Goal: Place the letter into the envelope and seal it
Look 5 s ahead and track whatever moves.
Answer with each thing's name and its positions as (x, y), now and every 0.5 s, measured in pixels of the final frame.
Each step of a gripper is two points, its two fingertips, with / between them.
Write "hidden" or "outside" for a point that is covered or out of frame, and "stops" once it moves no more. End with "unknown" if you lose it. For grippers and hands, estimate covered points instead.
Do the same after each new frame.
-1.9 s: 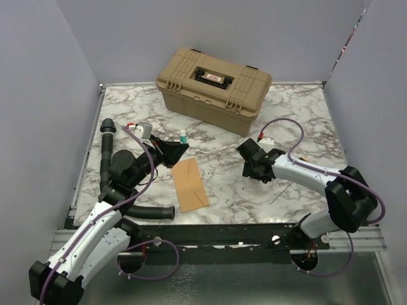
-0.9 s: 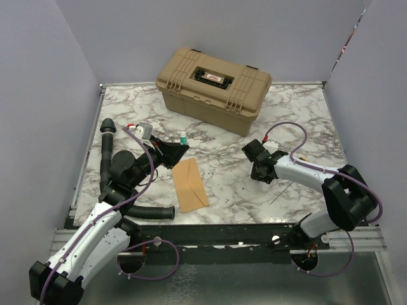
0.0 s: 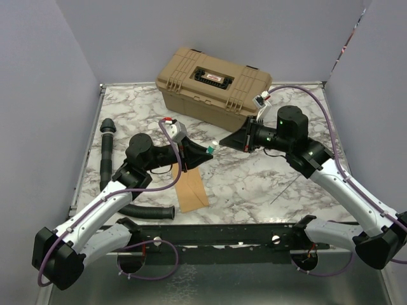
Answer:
green and white glue stick: (211, 149) (212, 151) (212, 150) (214, 152) (216, 156) (217, 161) (217, 163) (216, 164) (216, 166) (216, 168) hidden
robot's left gripper: (211, 152)/(213, 155) (214, 154)/(215, 157) (212, 153)/(214, 156) (216, 154)/(217, 157) (217, 157)/(219, 160) (218, 162)/(219, 165) (215, 166)/(216, 169) (215, 166)/(215, 169) (214, 165)/(215, 168) (214, 168)/(215, 171) (211, 174)/(212, 177)
robot's right gripper: (223, 141)/(223, 141) (219, 143)/(220, 143) (223, 142)/(223, 142) (220, 144)/(221, 144) (222, 147)/(223, 147) (222, 152)/(223, 152) (222, 157)/(223, 157) (221, 158)/(222, 158) (220, 161)/(221, 160) (220, 165)/(220, 165) (216, 170)/(216, 171)

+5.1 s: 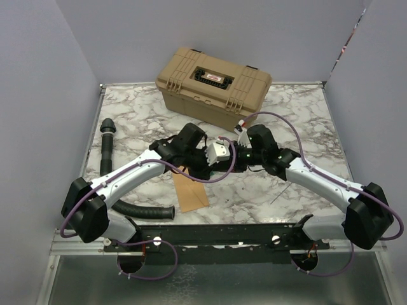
green and white glue stick: hidden hidden (223, 168) (222, 162) (223, 163) (224, 163) (221, 167) (221, 166) (218, 158) (216, 149) (219, 149)
robot's left gripper: (211, 174)/(211, 177) (215, 174)/(216, 177) (222, 168)/(224, 171) (224, 160)/(225, 163) (225, 162)/(227, 165) (225, 164)/(227, 167) (221, 169)/(222, 172) (221, 164)/(222, 167) (221, 159)/(222, 161) (216, 154)/(218, 153) (217, 152)/(219, 150)
robot's right gripper: (215, 171)/(215, 171) (218, 170)/(219, 170) (225, 163)/(227, 163) (227, 154)/(240, 154) (226, 157)/(235, 156) (228, 159)/(228, 159) (223, 167)/(223, 167) (223, 160)/(226, 160) (223, 140)/(238, 140) (240, 152)/(254, 155) (243, 163)/(256, 167)

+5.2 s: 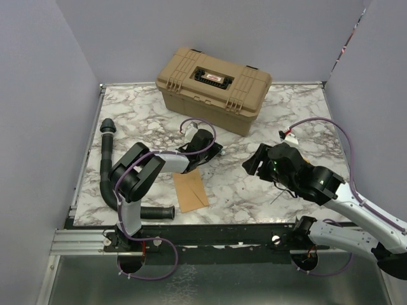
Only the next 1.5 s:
green and white glue stick: (221, 151) (223, 141) (227, 137) (230, 134)
robot's left gripper: (219, 148)/(221, 146) (219, 147)/(222, 143) (209, 138)/(224, 129) (168, 129)/(191, 124)
robot's right gripper: (244, 163)/(257, 167) (248, 164)/(260, 169) (252, 166)/(265, 171) (274, 156)/(291, 163)

